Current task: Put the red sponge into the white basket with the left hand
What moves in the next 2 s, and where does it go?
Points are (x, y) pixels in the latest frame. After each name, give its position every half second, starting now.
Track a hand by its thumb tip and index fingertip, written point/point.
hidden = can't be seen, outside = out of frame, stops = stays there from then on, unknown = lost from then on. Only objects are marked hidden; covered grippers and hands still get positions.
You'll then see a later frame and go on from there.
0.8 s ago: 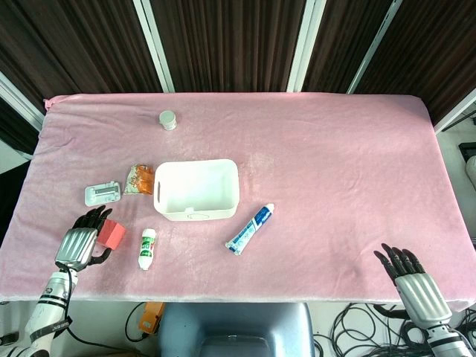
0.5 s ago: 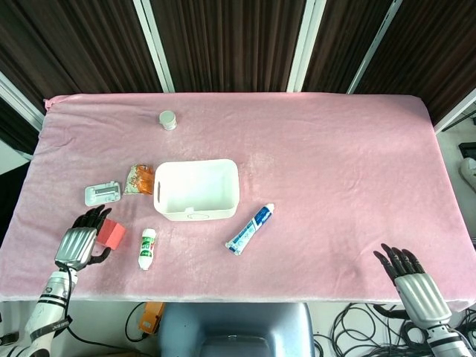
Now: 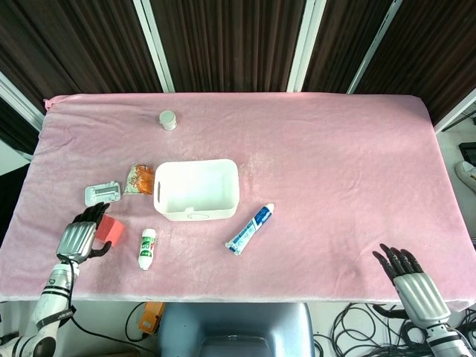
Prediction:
red sponge: (109, 230) (103, 214) (136, 192) (178, 184) (204, 183)
left robot hand: (110, 242)/(109, 204) (105, 226)/(105, 195) (137, 205)/(138, 176) (176, 202)/(177, 165) (173, 210)/(175, 169)

